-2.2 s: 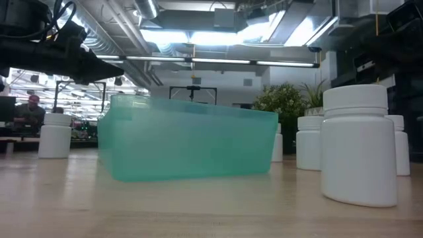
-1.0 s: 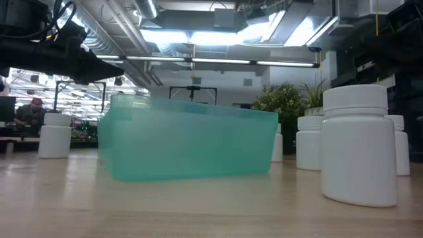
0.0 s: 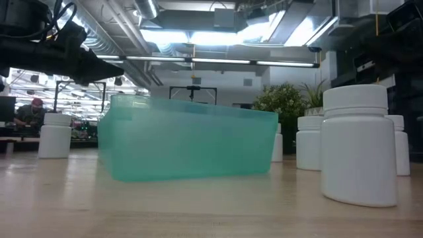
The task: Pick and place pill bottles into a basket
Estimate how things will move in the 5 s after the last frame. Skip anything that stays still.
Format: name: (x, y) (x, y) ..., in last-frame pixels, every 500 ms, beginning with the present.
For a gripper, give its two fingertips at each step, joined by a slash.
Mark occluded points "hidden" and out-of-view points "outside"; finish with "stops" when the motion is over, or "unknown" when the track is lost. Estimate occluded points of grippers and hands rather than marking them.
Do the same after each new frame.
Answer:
robot's left gripper: (123, 73)/(123, 73) (123, 73)/(123, 73) (122, 64)/(122, 64) (120, 41)/(120, 41) (124, 47)/(124, 47) (135, 59)/(135, 59) (144, 59)/(144, 59) (144, 58)/(144, 58) (145, 58)/(144, 58) stops
robot's right gripper: (366, 39)/(364, 40) (365, 38)/(363, 39) (351, 45)/(350, 46) (341, 52)/(341, 52) (347, 61)/(347, 61) (363, 45)/(363, 45) (401, 58)/(400, 58) (409, 66)/(406, 68) (412, 66)/(394, 79) (417, 101)/(392, 108) (412, 110)/(388, 116)

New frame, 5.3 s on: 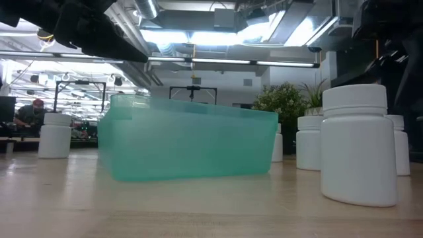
white pill bottle: (390, 145) (410, 149) (422, 162) (421, 162) (413, 163) (398, 164) (398, 164) (412, 164) (412, 164) (399, 164) (397, 164)
robot's right gripper: (406, 102)/(383, 112) (400, 119)/(379, 124) (399, 119)/(376, 123) (399, 119)/(376, 123) (381, 118)/(367, 124) (360, 85)/(348, 104) (349, 13)/(333, 51) outside/(372, 3) outside outside (418, 26)/outside

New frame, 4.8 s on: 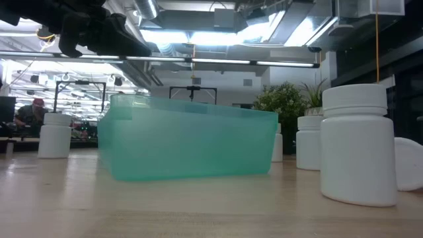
white pill bottle: (395, 163) (402, 164) (412, 164) (411, 164) (403, 164) (409, 164) (412, 164) hidden hidden hidden hidden
white pill bottle: (358, 145) (358, 145) (358, 145) (358, 145) (357, 145) (357, 145) (361, 146) (382, 146) (391, 147) stops
robot's left gripper: (150, 53)/(150, 54) (151, 55)/(150, 55) (151, 55)/(151, 55) (150, 54)/(150, 54) (149, 56)/(149, 56) (145, 64)/(145, 64) (144, 65)/(144, 65) stops
robot's right gripper: outside (378, 38)/(409, 50) (367, 42)/(413, 51) (398, 61)/outside (365, 124)/outside (377, 130)/outside (388, 131)/outside (396, 171)/outside (404, 174)/outside (407, 173)/outside (412, 132)/outside

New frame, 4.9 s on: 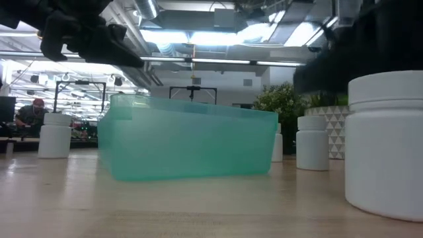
white pill bottle: hidden (401, 57) hidden hidden hidden hidden hidden (252, 24) (260, 11) (254, 15) (248, 20)
robot's left gripper: (142, 65)/(142, 65) (140, 65)/(140, 65) (141, 64)/(141, 64) (147, 51)/(147, 51) (152, 37)/(152, 37) (153, 32)/(153, 32) (153, 32)/(153, 32) (159, 8)/(156, 3) (171, 20)/(167, 5) (220, 22)/(224, 10) (239, 9)/outside
robot's right gripper: (409, 155)/outside (398, 60)/outside outside outside outside outside outside (250, 20)/(244, 28) (258, 2)/(250, 11) (254, 16)/(245, 25) (244, 14)/(235, 21)

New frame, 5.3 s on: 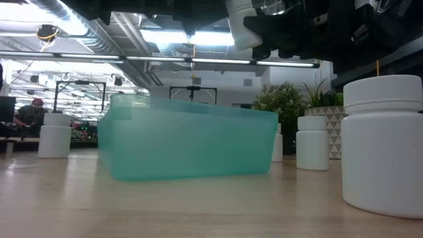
white pill bottle: (244, 23) (244, 22) (243, 20) (243, 19) (242, 18) (240, 17) (224, 16) (198, 28) (186, 59) hidden hidden
robot's left gripper: (238, 8)/outside (237, 13)/outside (238, 12)/outside (239, 11)/outside (239, 9)/outside (239, 10)/(240, 1) (223, 4)/outside (200, 18)/(199, 12) (189, 52)/(189, 46) (179, 76)/(180, 70) (187, 108)/(190, 106)
robot's right gripper: (243, 17)/(234, 24) (242, 14)/(233, 21) (242, 14)/(234, 21) (241, 14)/(233, 20) (239, 15)/(232, 22) (239, 13)/(231, 22) outside/(230, 14) outside/(268, 7) (280, 23)/(279, 23) (258, 38)/(258, 38) (255, 40)/(255, 40)

